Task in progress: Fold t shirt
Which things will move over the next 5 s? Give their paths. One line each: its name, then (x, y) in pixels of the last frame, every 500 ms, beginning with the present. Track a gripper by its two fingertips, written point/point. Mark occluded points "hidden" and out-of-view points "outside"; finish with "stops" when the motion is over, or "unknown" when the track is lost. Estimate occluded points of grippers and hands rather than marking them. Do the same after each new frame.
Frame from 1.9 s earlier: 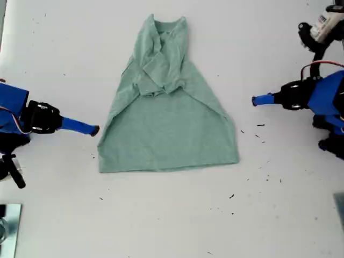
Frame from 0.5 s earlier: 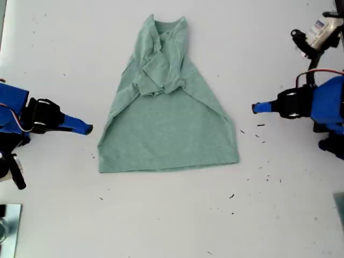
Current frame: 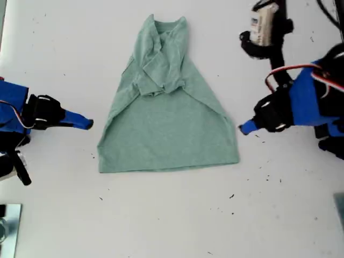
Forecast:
robot's left gripper: (90, 127)/(90, 127) (90, 127)/(90, 127) (90, 127)/(90, 127) (90, 127)/(90, 127) (90, 128)/(90, 128) (90, 128)/(90, 128) (90, 128)/(91, 128) (80, 142)/(80, 142) (107, 156)/(119, 157) (121, 156)/(135, 157) (117, 151)/(118, 151)
robot's right gripper: (254, 120)/(245, 125) (244, 131)/(227, 142) (240, 138)/(238, 139) (244, 131)/(244, 131) (195, 144)/(193, 145) (214, 140)/(199, 154) (266, 118)/(264, 119) (263, 115)/(262, 115) stops

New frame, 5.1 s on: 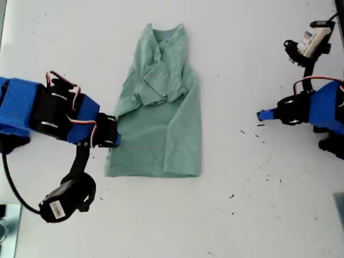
green t-shirt: (158, 112) (162, 109) (166, 107) (170, 104) (170, 104) (170, 104) (169, 107) (168, 122) (166, 114) (168, 94) (165, 82)
robot's left gripper: (117, 144)/(118, 144) (176, 153)/(179, 154) (163, 139)/(174, 142) (101, 124)/(107, 124) (126, 151)/(139, 153) (145, 165)/(159, 169) (150, 168)/(152, 169) (151, 201)/(152, 201) (162, 150)/(162, 150) (162, 77)/(165, 77) (114, 39)/(133, 32)
robot's right gripper: (262, 115)/(261, 115) (263, 115)/(261, 115) (263, 115)/(261, 115) (263, 115)/(261, 115) (247, 133)/(234, 139) (209, 152)/(194, 161) (200, 158)/(198, 160) (207, 179)/(206, 180) (192, 124)/(191, 125) (191, 64)/(187, 66) outside

